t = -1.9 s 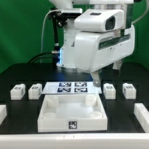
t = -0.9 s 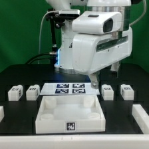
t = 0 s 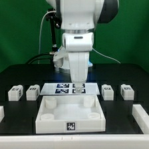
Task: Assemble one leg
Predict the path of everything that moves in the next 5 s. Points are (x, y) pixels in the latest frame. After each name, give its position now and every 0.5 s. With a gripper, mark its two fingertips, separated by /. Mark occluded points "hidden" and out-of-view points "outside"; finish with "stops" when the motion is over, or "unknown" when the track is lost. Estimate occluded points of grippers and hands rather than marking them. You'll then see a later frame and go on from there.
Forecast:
white square tabletop: (70, 114) (70, 114) (70, 114) (78, 116) (87, 118) (98, 121) (108, 122) stops
robot gripper: (79, 93)/(79, 83) (71, 109)/(71, 97) (71, 105)/(71, 102) (78, 107)/(77, 103) (85, 109)/(84, 105) (95, 111)/(94, 108) (104, 113)/(103, 110) (104, 117)/(101, 107) (104, 119)/(100, 106) (107, 105)/(104, 94) (115, 99)/(125, 91)

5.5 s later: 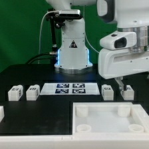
white table leg with tags: (127, 92) (127, 92) (127, 92) (127, 92) (127, 92) (129, 92) (130, 92) (127, 82) (126, 71) (129, 69) (132, 71)
robot gripper: (123, 94)/(146, 89) (124, 92)/(148, 89) (119, 90)/(144, 89) (118, 91)/(143, 90) (117, 91)/(142, 91) (121, 92)/(138, 92) (123, 92)/(136, 92) (120, 82)/(134, 82) (118, 70)/(135, 68) (120, 66)/(139, 63) (122, 68)/(141, 65)

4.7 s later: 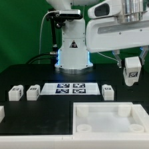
white table leg with tags: (132, 71) (132, 71) (131, 70) (136, 77) (141, 84) (138, 95) (138, 104) (138, 110) stops
robot gripper: (122, 68)/(142, 65) (122, 68)/(141, 65) (121, 67)/(141, 63) (125, 73)/(145, 70) (129, 78)/(148, 76) (125, 91)/(148, 87) (126, 99)/(148, 95) (126, 104)/(148, 101) (122, 107)/(148, 103) (119, 108)/(148, 103) (119, 108)/(148, 102)

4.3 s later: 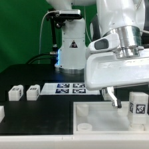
robot gripper: (118, 108)/(148, 103) (119, 108)/(148, 102) (120, 107)/(148, 101) (122, 107)/(148, 101) (127, 106)/(145, 104) (126, 104)/(144, 108) (128, 104)/(141, 110) (125, 101)/(148, 112) (117, 108)/(148, 107) (123, 108)/(146, 108) (125, 107)/(145, 111)

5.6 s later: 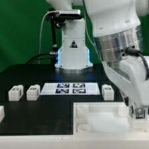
robot gripper: (128, 106)/(139, 116) (125, 105)/(148, 116) (119, 109)/(148, 111) (125, 108)/(146, 111) (127, 107)/(147, 114) (128, 106)/(148, 117) (127, 107)/(148, 118) (127, 108)/(148, 116) (127, 109)/(147, 115) (130, 109)/(144, 117) (132, 109)/(143, 119)

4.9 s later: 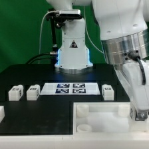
robot gripper: (133, 108)/(142, 119) (125, 109)/(148, 120) (119, 113)/(148, 114) (126, 112)/(146, 115) (127, 110)/(147, 117) (128, 108)/(148, 119) (128, 109)/(148, 119) (127, 111)/(147, 118) (126, 114)/(146, 118) (127, 112)/(147, 119) (128, 110)/(147, 120)

